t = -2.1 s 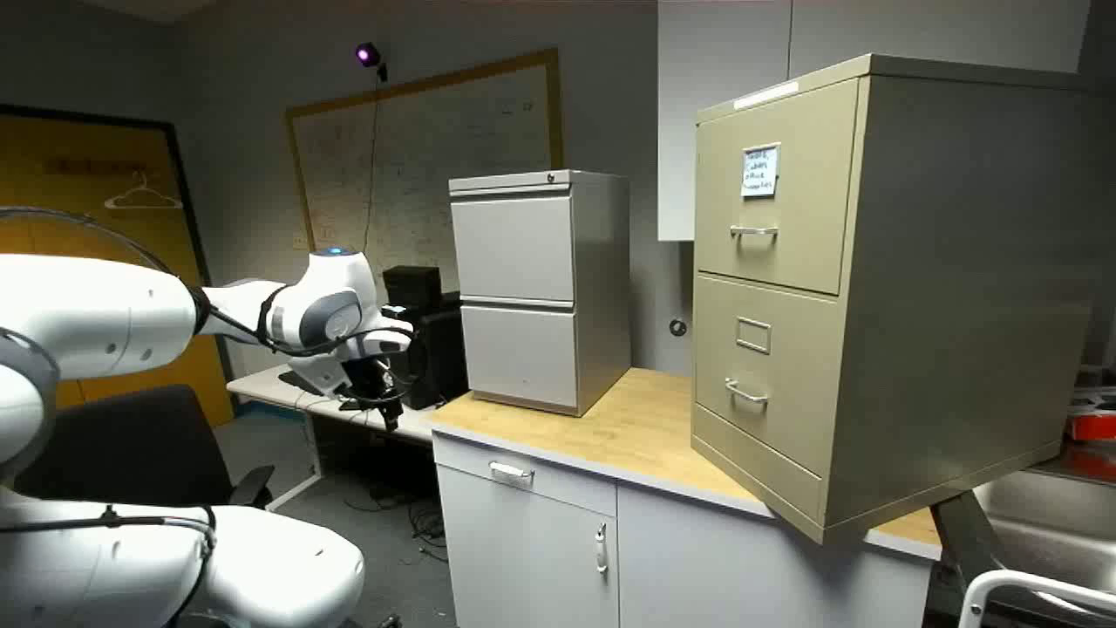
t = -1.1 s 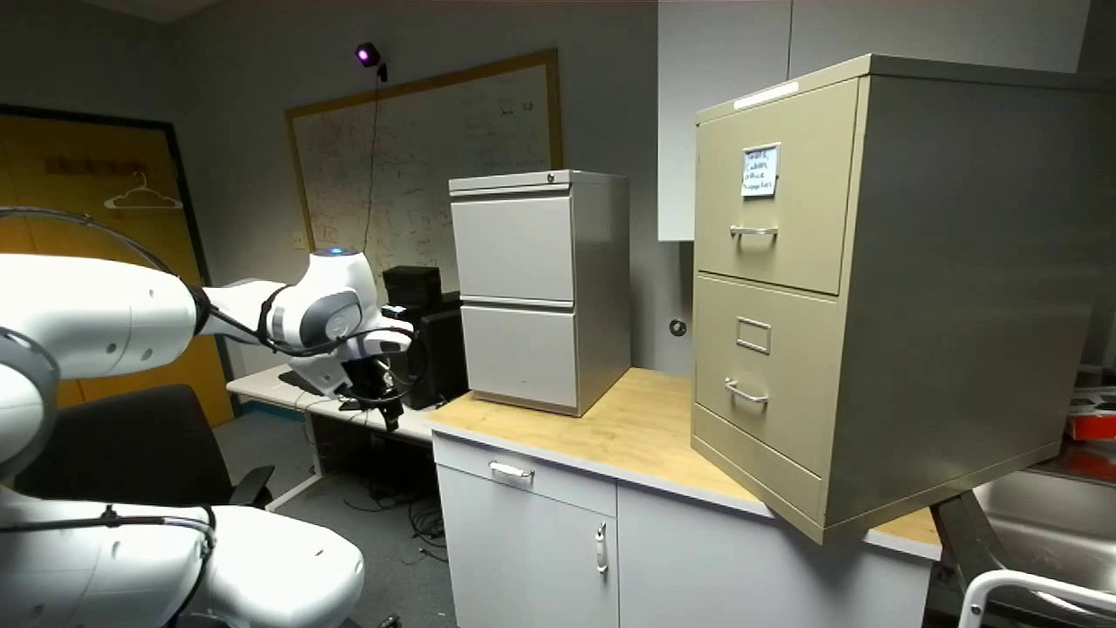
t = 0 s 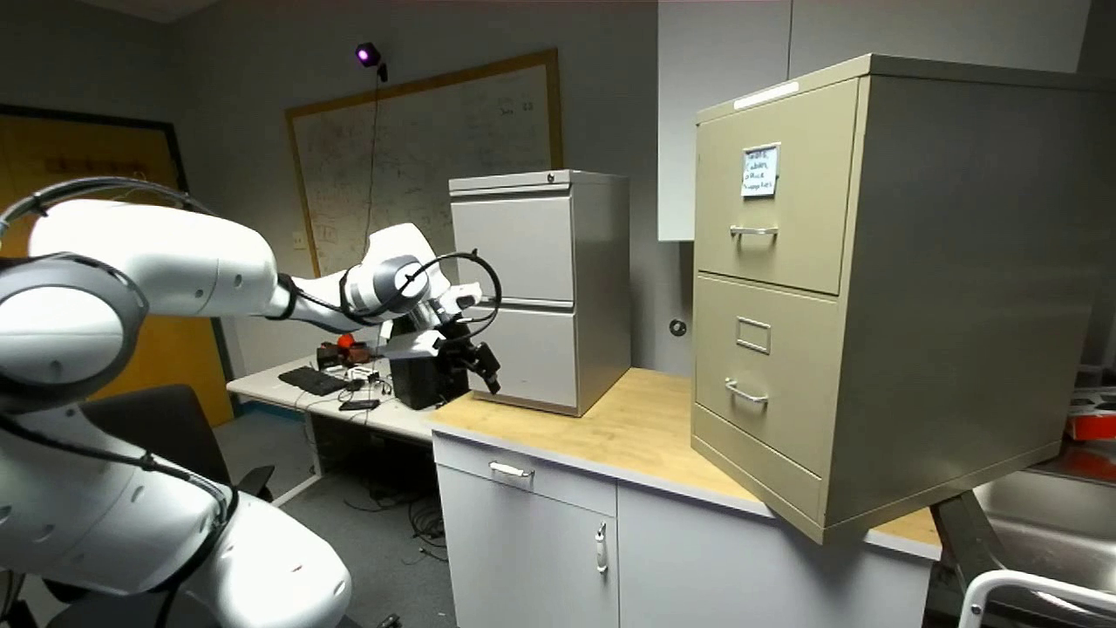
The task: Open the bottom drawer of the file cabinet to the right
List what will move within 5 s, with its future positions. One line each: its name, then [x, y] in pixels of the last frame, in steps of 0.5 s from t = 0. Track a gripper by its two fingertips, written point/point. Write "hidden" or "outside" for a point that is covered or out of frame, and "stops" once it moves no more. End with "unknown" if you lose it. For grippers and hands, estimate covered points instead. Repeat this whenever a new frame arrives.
gripper: [496, 391]/[466, 391] [552, 354]/[519, 362] [609, 339]/[575, 352] [669, 335]/[634, 351] [696, 346]/[660, 362] [715, 364]/[677, 378] [734, 368]/[696, 382] [734, 379]/[696, 391] [744, 382]/[706, 394] [750, 392]/[712, 404] [752, 399]/[723, 407]

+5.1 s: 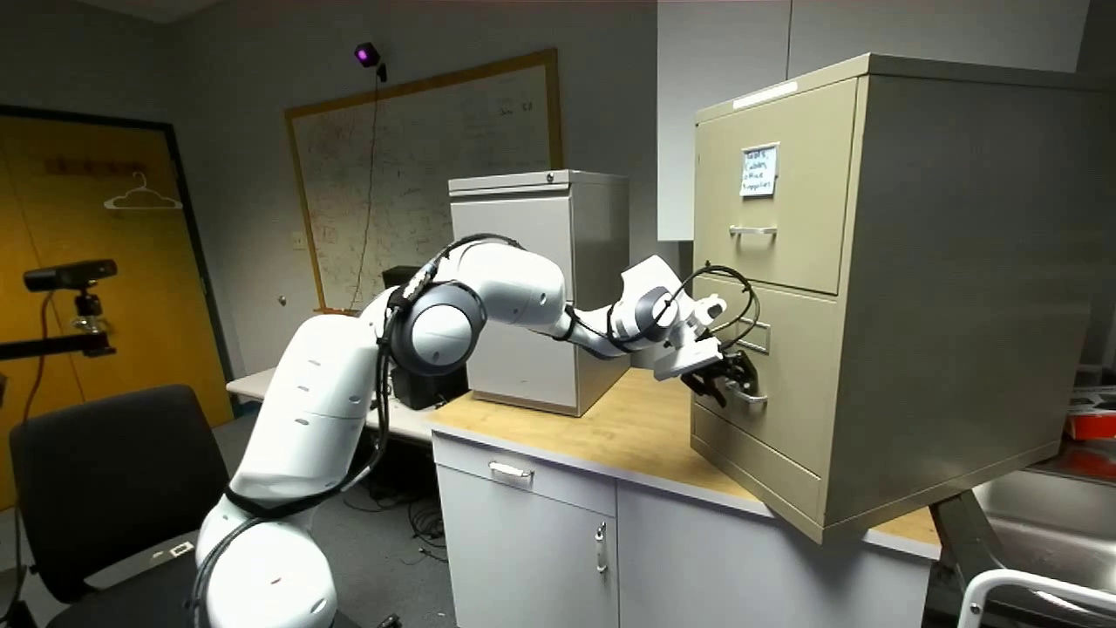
beige metal file drawer: [764, 372] [764, 372] [762, 372] [757, 375] [751, 379] [742, 384] [726, 391] [709, 398] [693, 404] [683, 406] [677, 408]
gripper: [751, 398]/[728, 405] [749, 398]/[735, 403] [746, 398]/[732, 402] [736, 400]/[723, 403] [718, 403]/[705, 407] [694, 408]/[681, 411] [665, 415]/[652, 417] [628, 423]/[615, 425] [597, 430]/[568, 430] [578, 433]/[543, 432] [571, 434]/[536, 433]

